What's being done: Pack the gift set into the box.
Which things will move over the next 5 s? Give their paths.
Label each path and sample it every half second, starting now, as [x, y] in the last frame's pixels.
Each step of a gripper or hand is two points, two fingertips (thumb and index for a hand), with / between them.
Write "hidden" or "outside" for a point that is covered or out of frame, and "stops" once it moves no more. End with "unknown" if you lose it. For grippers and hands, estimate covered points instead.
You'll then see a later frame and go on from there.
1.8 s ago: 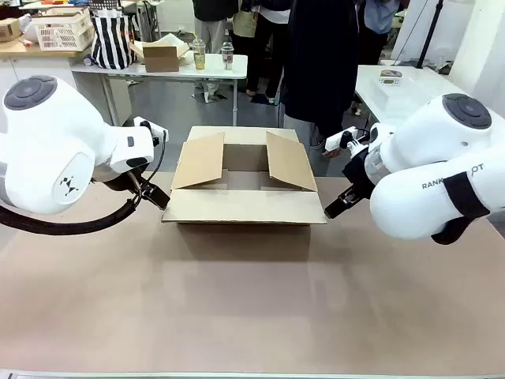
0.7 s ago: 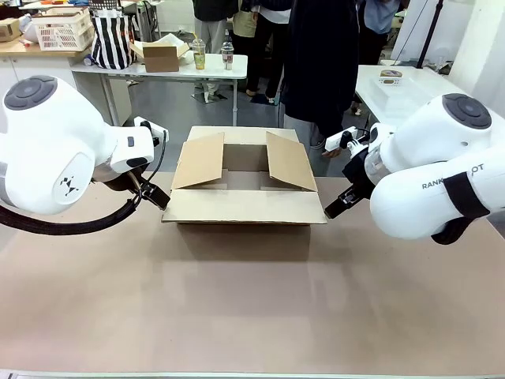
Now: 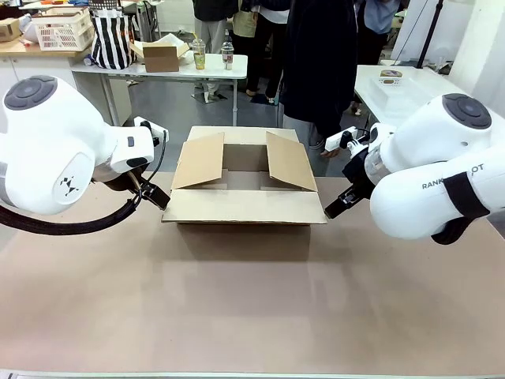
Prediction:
white plastic gift basket: hidden hidden hidden hidden hidden [448, 109] [449, 104] [407, 91] [397, 95] stops
hand on the left: [339, 152]/[331, 157] [339, 153]/[331, 159] [338, 152]/[330, 158] [372, 135]/[368, 142] [407, 118]/[406, 125] [442, 100]/[444, 109] [446, 97]/[446, 107] [428, 71]/[427, 83] [415, 71]/[416, 84] [409, 69]/[409, 82] [407, 69]/[405, 79]
robot's left gripper: [164, 207]/[137, 190] [138, 205]/[113, 184] [119, 178]/[94, 153] [90, 178]/[83, 181] [56, 158]/[56, 180] [60, 166]/[59, 183] [91, 173]/[76, 184] [211, 159]/[176, 155] [247, 165]/[211, 157] [251, 158]/[212, 157] [244, 153]/[210, 151]
robot's right gripper: [353, 197]/[327, 214] [396, 189]/[369, 212] [389, 166]/[361, 189] [388, 175]/[373, 164] [420, 174]/[411, 146] [415, 175]/[404, 150] stops

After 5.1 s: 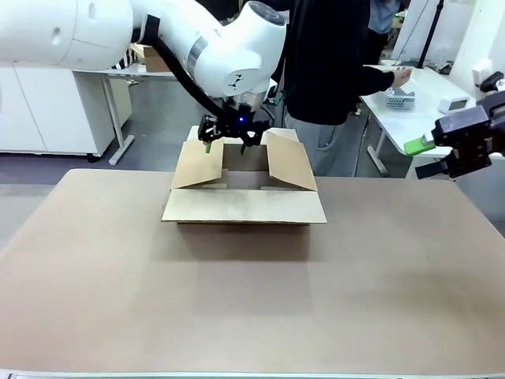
small white device with gray screen: [454, 103] [454, 103] [454, 103] [455, 98] [424, 76] [414, 83] [412, 91] [410, 94] [410, 94] hidden hidden
hand on the left: [410, 71]/[407, 81] [396, 93]/[393, 102] outside outside [320, 159]/[317, 165] [322, 155]/[318, 162] [319, 154]/[315, 161] [326, 153]/[322, 159] [359, 127]/[353, 134] outside outside
hand on the right: outside [370, 73]/[375, 71] [424, 90]/[431, 91] [442, 90]/[453, 96] [414, 72]/[429, 69] [405, 81]/[420, 76] [404, 87]/[417, 83] [404, 76]/[414, 75] outside outside outside
robot's left gripper: [242, 155]/[209, 151] [236, 163]/[205, 155] [228, 169]/[197, 158] [214, 160]/[184, 146] [205, 143]/[174, 130] [190, 144]/[157, 135] [172, 143]/[136, 141] [164, 151]/[129, 156] [164, 156]/[131, 166] stops
robot's right gripper: [416, 175]/[405, 150] [416, 175]/[405, 150] [416, 175]/[405, 150] [416, 175]/[405, 150] [416, 175]/[405, 150] [416, 175]/[405, 150] [416, 175]/[405, 150] [416, 175]/[405, 150] [416, 175]/[405, 150] [418, 174]/[407, 149] [360, 149]/[329, 139]

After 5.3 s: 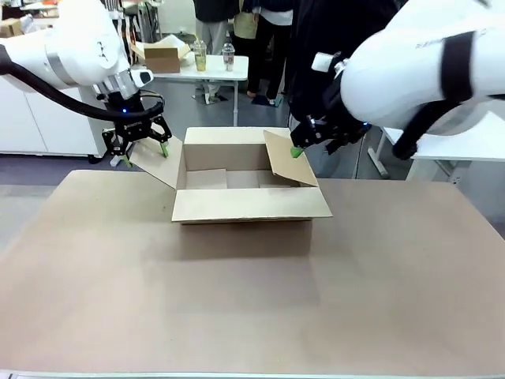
hand on the left: outside outside outside [447, 108]/[440, 119] outside outside outside outside [366, 71]/[363, 79] [391, 82]/[388, 91] [392, 97]/[389, 107]
robot's right gripper: [326, 151]/[292, 152] [331, 149]/[298, 153] [304, 152]/[271, 159] [289, 148]/[257, 160] [292, 145]/[263, 161] [303, 139]/[274, 155] [326, 132]/[295, 147] [341, 137]/[307, 147] [340, 142]/[307, 152] [352, 150]/[317, 149] [359, 160]/[327, 147]

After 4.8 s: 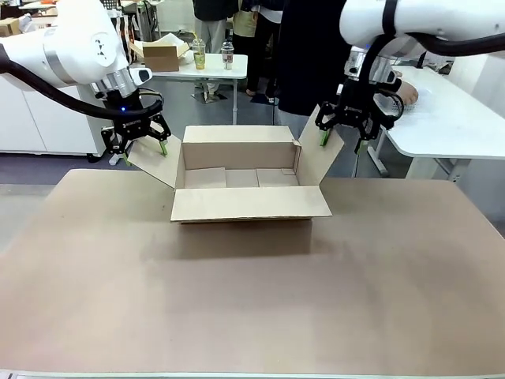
white plastic gift basket: [397, 95] [379, 93] [359, 92] [324, 93] [287, 92] [258, 101] [252, 135] [245, 169] [244, 175] stops
small white device with gray screen: hidden hidden hidden [338, 94] [295, 94] [266, 105] [261, 143] [255, 180] [254, 187] stops
hand on the left: [415, 92]/[413, 103] [357, 103]/[353, 111] [346, 92]/[346, 107] [292, 83]/[293, 100] [246, 77]/[243, 93] [214, 83]/[204, 94] [205, 122]/[196, 132] [197, 160]/[188, 169] [204, 145]/[184, 157] [185, 136]/[178, 144] outside
hand on the right: [392, 76]/[401, 76] [368, 77]/[379, 77] [357, 76]/[368, 81] [345, 77]/[355, 82] [324, 81]/[334, 85] [304, 87]/[313, 95] [295, 120]/[306, 130] [286, 153]/[300, 165] [278, 138]/[294, 149] outside outside
robot's right gripper: [356, 155]/[323, 146] [362, 169]/[333, 153] stops

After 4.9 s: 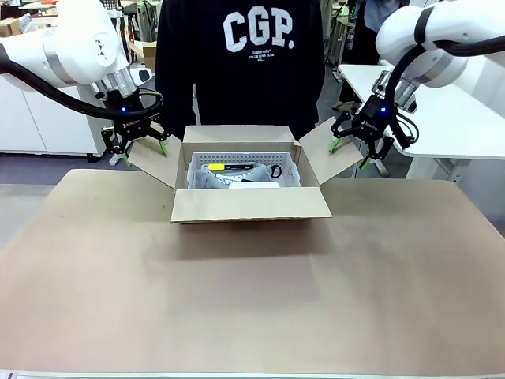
hand on the left: outside outside outside outside [163, 148]/[170, 156] [176, 141]/[168, 154] [187, 139]/[177, 152] [198, 137]/[190, 150] [202, 147]/[186, 157] [206, 156]/[192, 167] [210, 164]/[199, 176]
hand on the right: outside outside outside outside [324, 148]/[324, 158] [303, 137]/[308, 150] [298, 136]/[303, 149] [299, 139]/[302, 150] [295, 147]/[312, 156] [284, 150]/[300, 158] [273, 154]/[289, 160]
robot's left gripper: [165, 154]/[131, 164] [165, 154]/[131, 164] [165, 154]/[131, 164] [161, 112]/[126, 123] [104, 52]/[84, 83] [94, 77]/[77, 108] [94, 69]/[77, 101] stops
robot's right gripper: [360, 169]/[332, 152] [360, 169]/[332, 152] [360, 169]/[332, 152] [366, 137]/[337, 118] [423, 98]/[404, 60] [436, 120]/[423, 79] [435, 113]/[421, 72] stops

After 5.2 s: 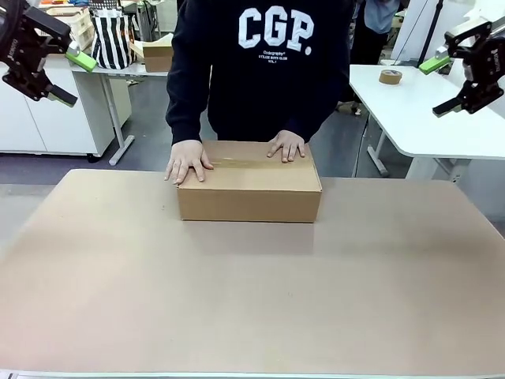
brown cardboard box: [249, 183] [253, 189] [261, 200] [254, 219] [251, 229] stops
hand on the left: [211, 167]/[201, 180] [225, 159]/[210, 175] [234, 143]/[231, 152] [228, 161]/[216, 168] [225, 174]/[201, 178] stops
hand on the right: [268, 155]/[284, 161] [265, 149]/[278, 158] [265, 140]/[273, 152] [269, 157]/[278, 164] [267, 165]/[283, 168] stops
robot's left gripper: [93, 70]/[76, 101] [93, 70]/[76, 101] [93, 70]/[76, 101] [93, 70]/[76, 101] [93, 70]/[76, 101] [93, 70]/[76, 101] [93, 70]/[76, 101] [95, 69]/[76, 96] [150, 75]/[127, 78] [184, 147]/[186, 148] [197, 144]/[196, 140]
robot's right gripper: [435, 113]/[421, 73] [435, 113]/[421, 73] [435, 113]/[421, 73] [435, 113]/[421, 73] [435, 113]/[421, 73] [435, 113]/[421, 73] [435, 113]/[421, 73] [432, 106]/[416, 70] [368, 88]/[351, 77] [320, 156]/[318, 147] [311, 151]/[309, 146]

